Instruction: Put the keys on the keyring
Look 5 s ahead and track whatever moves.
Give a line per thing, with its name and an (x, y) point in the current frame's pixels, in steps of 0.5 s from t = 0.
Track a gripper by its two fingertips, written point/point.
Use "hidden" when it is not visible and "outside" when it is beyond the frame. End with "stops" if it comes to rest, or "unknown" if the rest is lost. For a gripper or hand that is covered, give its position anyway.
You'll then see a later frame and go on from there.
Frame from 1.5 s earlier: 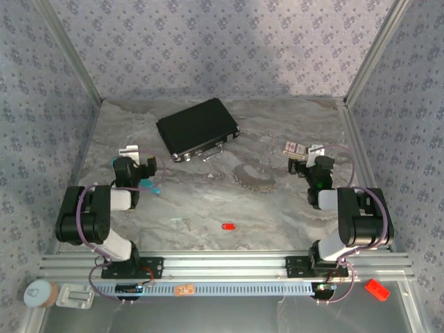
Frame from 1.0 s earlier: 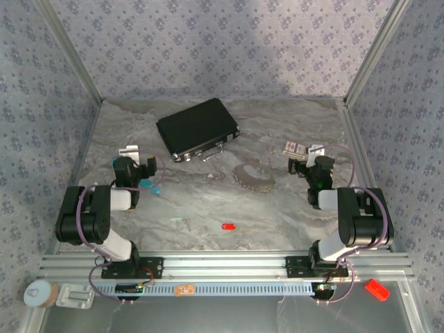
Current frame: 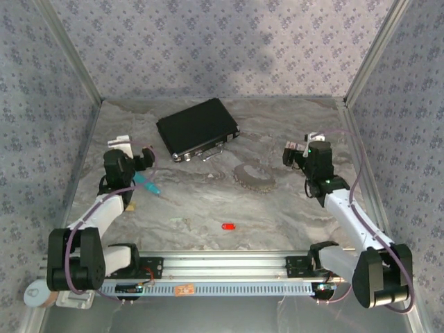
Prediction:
key with red tag: (230, 226) (230, 226) (230, 226) (230, 226) (230, 226) hidden hidden (238, 194) (239, 196) (237, 230) (228, 225)
robot's left gripper: (123, 151)/(147, 147) (148, 163)/(169, 157) (157, 176)/(178, 169) (156, 177)/(177, 170) (156, 178)/(177, 171) (156, 179)/(176, 172) (168, 163)/(185, 166) (215, 190)/(218, 198) (223, 190)/(226, 200) (191, 167)/(203, 174) (186, 165)/(199, 171)
robot's right gripper: (289, 151)/(309, 154) (255, 200)/(269, 199) (232, 223)/(241, 219) (231, 223)/(236, 221) (234, 224)/(236, 223) (235, 223)/(235, 223) (241, 192)/(241, 192) (238, 191)/(238, 191) (237, 194)/(237, 193) (236, 226)/(236, 226) (228, 212)/(235, 208)

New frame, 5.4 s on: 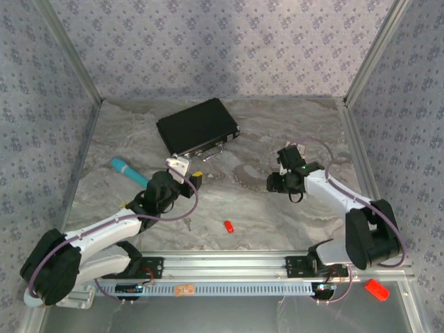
robot's right gripper: (270, 186)/(282, 187) (261, 190)/(271, 190) (262, 184)/(270, 183) (262, 187)/(268, 186) (261, 182)/(269, 179) (261, 187)/(268, 184) (262, 187)/(265, 186) (262, 189)/(264, 188) (259, 191)/(265, 190) (263, 187)/(269, 188) (262, 192)/(266, 193)

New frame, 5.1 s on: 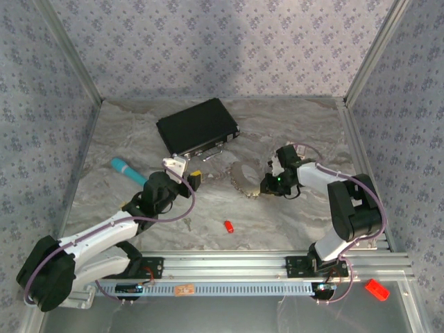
metal disc keyring: (247, 178) (247, 178) (246, 177) (241, 164) (236, 169) (230, 176) (234, 180) (239, 185) (234, 187) (232, 188) (228, 187)
robot's left gripper: (185, 167)/(199, 172) (185, 167)/(199, 172) (185, 167)/(198, 172) (183, 156)/(195, 161) (202, 155)/(207, 161) (212, 160)/(218, 170) (214, 158)/(221, 176) (222, 167)/(223, 187) (221, 170)/(224, 184) (225, 174)/(227, 184) (226, 177)/(227, 185)
robot's right gripper: (262, 191)/(265, 192) (261, 192)/(263, 192) (262, 187)/(262, 187) (251, 161)/(252, 161) (242, 162)/(243, 162) (238, 165)/(239, 165) (239, 173)/(239, 173) (238, 180)/(238, 179) (239, 178)/(239, 178) (232, 177)/(232, 177) (229, 178)/(229, 178)

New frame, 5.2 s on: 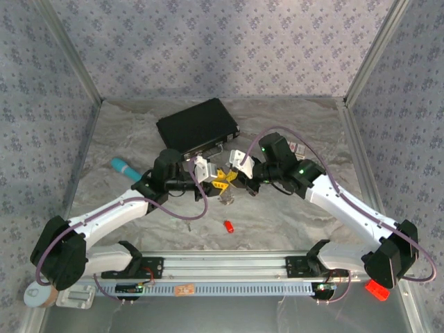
metal disc keyring: (225, 186) (227, 187) (228, 189) (221, 185) (219, 188) (217, 191) (218, 191) (213, 191) stops
robot's left gripper: (227, 179)/(228, 185) (227, 183)/(227, 183) (223, 173)/(223, 173) (213, 166)/(213, 166) (214, 174)/(214, 174) (218, 178)/(218, 178) (219, 180)/(219, 180) (219, 182)/(219, 182) (219, 182)/(219, 182) (219, 183)/(219, 183) (212, 185)/(216, 177)
robot's right gripper: (228, 179)/(228, 179) (227, 181)/(227, 181) (235, 175)/(239, 165) (218, 196)/(220, 190) (210, 193)/(212, 188) (218, 193)/(220, 188) (226, 188)/(229, 182) (223, 185)/(226, 179) (220, 185)/(223, 179) (218, 185)/(220, 180) (217, 182)/(217, 181)

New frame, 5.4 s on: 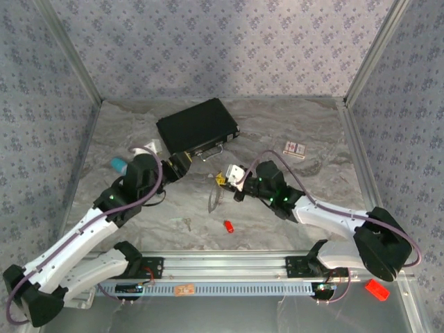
metal disc keyring: (216, 194) (215, 195) (214, 198) (214, 199) (214, 203) (212, 203) (212, 204) (213, 204) (213, 203) (211, 201) (208, 198)
robot's left gripper: (176, 164)/(188, 157) (196, 181)/(201, 189) (208, 187)/(210, 194) (211, 192)/(211, 192) (211, 194)/(211, 194) (210, 194)/(210, 194) (211, 192)/(212, 195) (210, 193)/(210, 193) (209, 189)/(209, 189) (209, 189)/(209, 189) (206, 186)/(206, 186)
robot's right gripper: (217, 179)/(217, 179) (216, 184)/(216, 183) (213, 189)/(213, 189) (213, 192)/(213, 192) (216, 194)/(216, 189) (215, 193)/(215, 193) (213, 193)/(213, 193) (219, 192)/(219, 184) (248, 165)/(258, 157) (240, 185)/(248, 177) (238, 214)/(247, 206)

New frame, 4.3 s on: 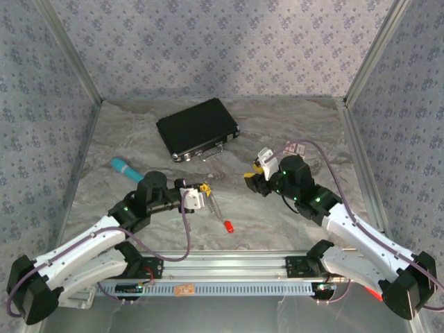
key with red tag: (228, 225) (228, 225) (228, 225) (228, 225) (228, 225) (229, 225) (232, 224) (235, 222) stops
metal disc keyring: (212, 202) (209, 199) (208, 194) stops
robot's left gripper: (209, 189)/(209, 189) (208, 189)/(208, 189) (203, 181)/(203, 181) (199, 178)/(199, 178) stops
robot's right gripper: (245, 175)/(253, 168) (237, 206)/(244, 199) (236, 222)/(246, 216) (231, 227)/(242, 221) (226, 220)/(234, 217) (225, 221)/(232, 218) (228, 217)/(229, 217) (239, 214)/(240, 214) stops

